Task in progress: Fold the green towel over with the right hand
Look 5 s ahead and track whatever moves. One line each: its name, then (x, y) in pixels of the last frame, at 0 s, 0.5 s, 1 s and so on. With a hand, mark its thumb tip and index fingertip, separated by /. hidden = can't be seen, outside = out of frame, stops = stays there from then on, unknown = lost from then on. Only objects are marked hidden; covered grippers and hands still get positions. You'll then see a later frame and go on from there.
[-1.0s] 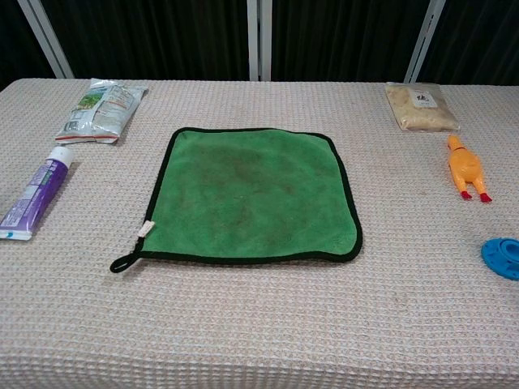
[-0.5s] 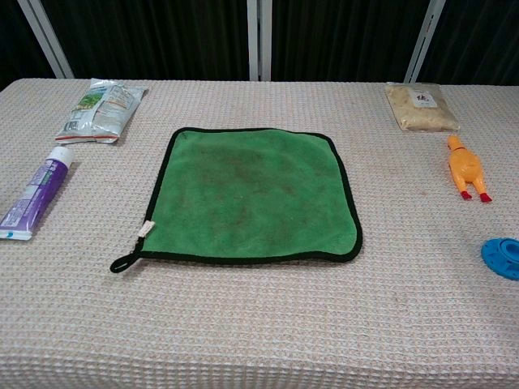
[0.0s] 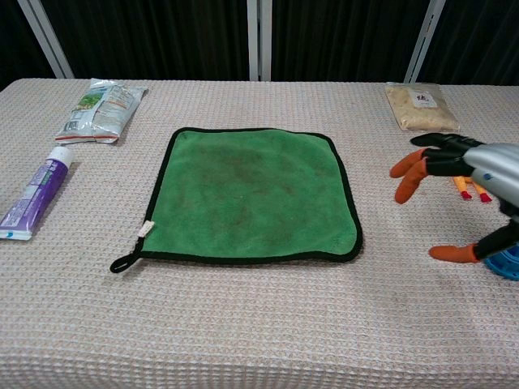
green towel with grey back: (251, 197) (251, 197) (251, 198) (250, 196) (268, 204) (293, 230) (293, 235) (279, 225) (272, 218) (270, 215) (270, 214)
right robot hand: (431, 252)/(400, 201) (360, 267)/(332, 233) (342, 256)/(324, 239) (339, 246)/(322, 229) (376, 253)/(361, 240) (403, 245)/(388, 234) (351, 213)/(341, 204) (287, 186)/(279, 177) (255, 175)/(246, 166) (241, 173)/(222, 152) (258, 171)/(209, 102)

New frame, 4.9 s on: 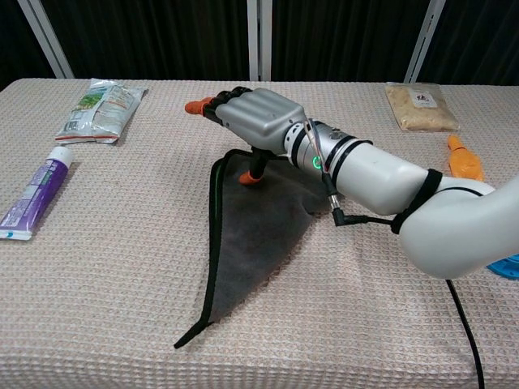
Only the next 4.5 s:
green towel with grey back: (270, 214) (270, 214) (270, 214) (270, 214) (274, 207) (272, 204) (260, 218) (250, 224) (246, 232) (246, 232)
right robot hand: (240, 180)/(187, 108) (330, 134)/(294, 80) (358, 151)/(337, 119) (369, 159)/(358, 143) (372, 140)/(367, 130) (345, 114)/(336, 105) (258, 183)/(241, 185) (217, 246)/(203, 252) (214, 274)/(191, 275) (337, 177)/(258, 72)

